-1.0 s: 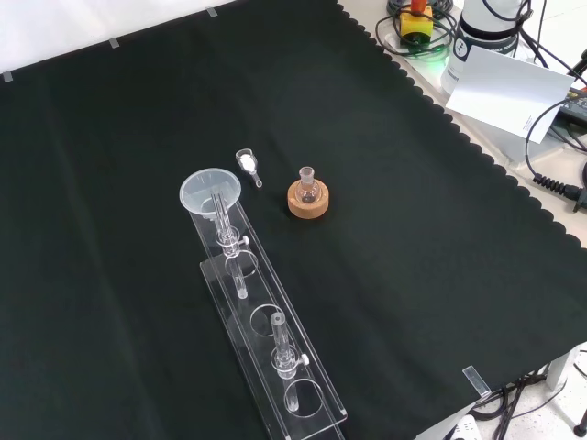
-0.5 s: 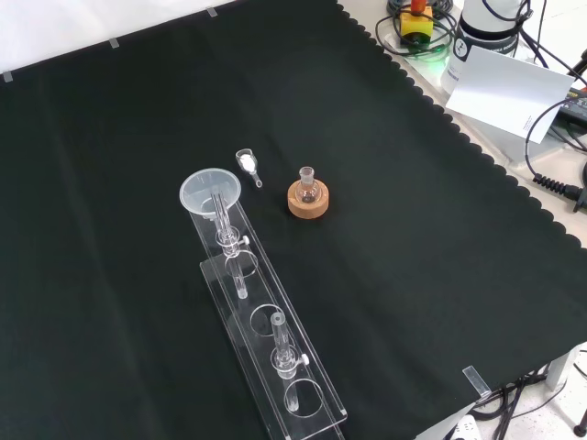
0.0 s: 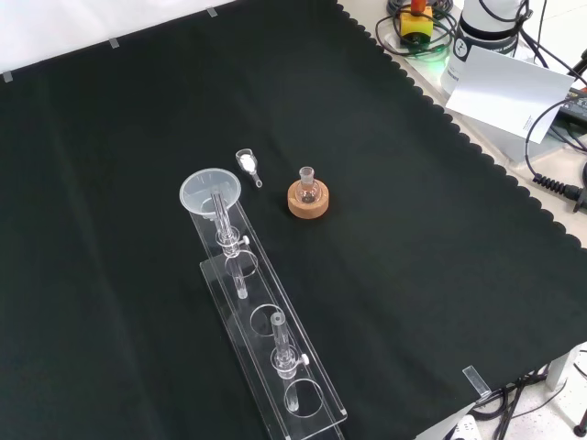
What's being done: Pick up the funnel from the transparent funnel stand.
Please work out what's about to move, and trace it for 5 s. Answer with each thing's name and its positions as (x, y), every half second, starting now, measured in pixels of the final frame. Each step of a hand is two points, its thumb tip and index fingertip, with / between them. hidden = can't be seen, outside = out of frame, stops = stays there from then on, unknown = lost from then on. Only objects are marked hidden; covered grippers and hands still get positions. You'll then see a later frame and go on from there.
white five-fingered robot hand: outside outside outside (217, 37)/(149, 28) (218, 83)/(139, 79) (229, 137)/(145, 141) (246, 156)/(162, 162) (254, 152)/(171, 159) (252, 158)/(168, 167) (250, 164)/(165, 174) (252, 172)/(166, 183)

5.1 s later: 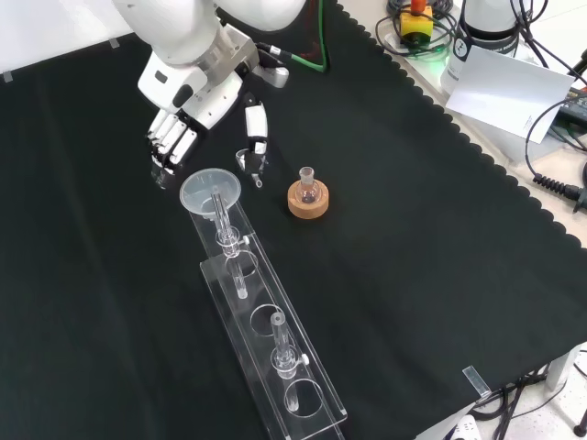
translucent plastic funnel: (211, 196) (211, 196) (211, 196) (211, 196) (211, 196) (213, 195) (216, 194) (218, 188) (215, 159) (219, 118) (238, 107)
white five-fingered robot hand: (252, 173)/(166, 185) (255, 183)/(166, 196) (257, 189)/(167, 205) (256, 191)/(165, 208) (258, 197)/(170, 215) (258, 203)/(177, 220) (256, 208)/(184, 220) (253, 207)/(188, 215) (249, 182)/(179, 183) (252, 143)/(181, 140) (269, 133)/(201, 130)

